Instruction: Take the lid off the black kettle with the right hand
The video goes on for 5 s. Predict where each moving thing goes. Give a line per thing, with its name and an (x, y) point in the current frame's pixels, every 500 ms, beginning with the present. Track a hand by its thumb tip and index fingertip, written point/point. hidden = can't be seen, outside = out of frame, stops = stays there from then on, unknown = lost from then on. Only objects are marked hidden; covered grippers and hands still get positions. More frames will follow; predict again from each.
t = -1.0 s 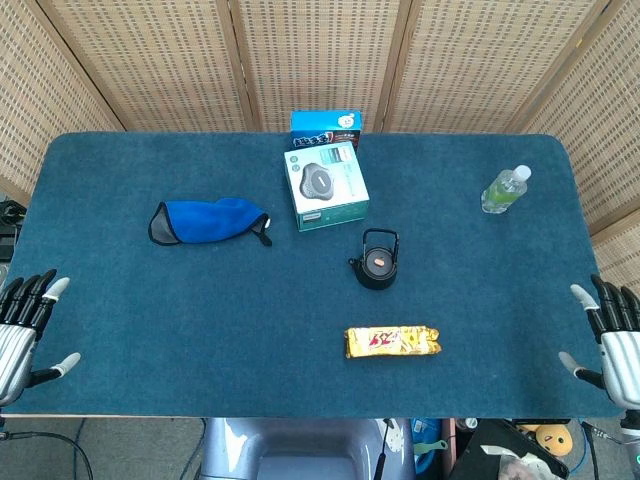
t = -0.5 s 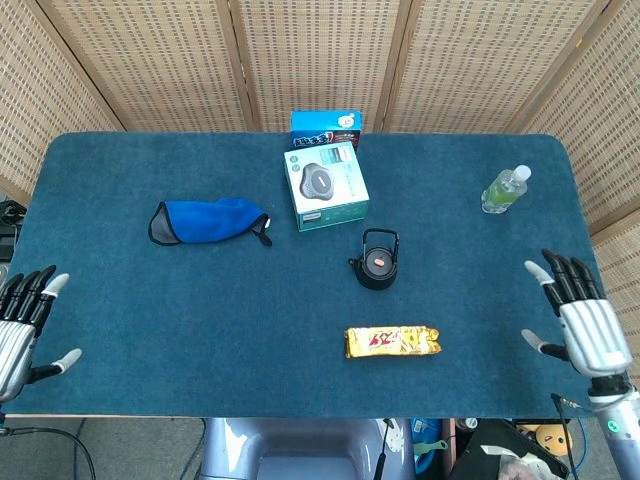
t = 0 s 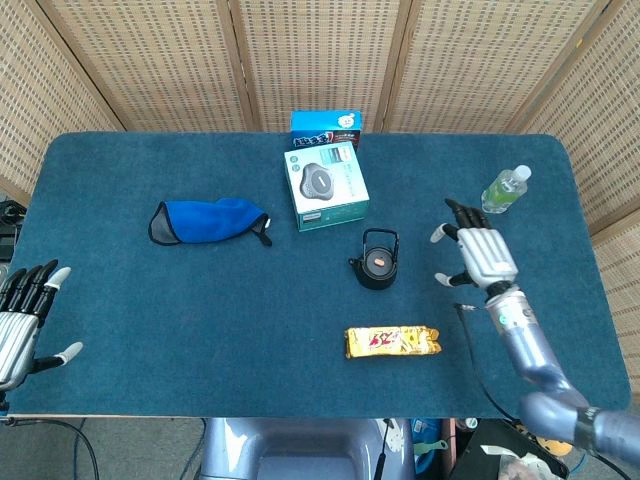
round black kettle lid: (379, 262) (379, 262) (379, 262) (379, 262) (379, 262) (378, 261) (377, 263) (368, 275) (349, 301) stops
right robot hand: (437, 276)/(433, 240) (402, 269)/(399, 248) (382, 269)/(379, 257) (378, 267)/(376, 256) (379, 266)/(377, 258) (379, 265)/(377, 257) (379, 266)/(376, 258) (371, 278)/(366, 271) (358, 305)/(348, 292) (384, 312)/(356, 265) (483, 330)/(473, 268)

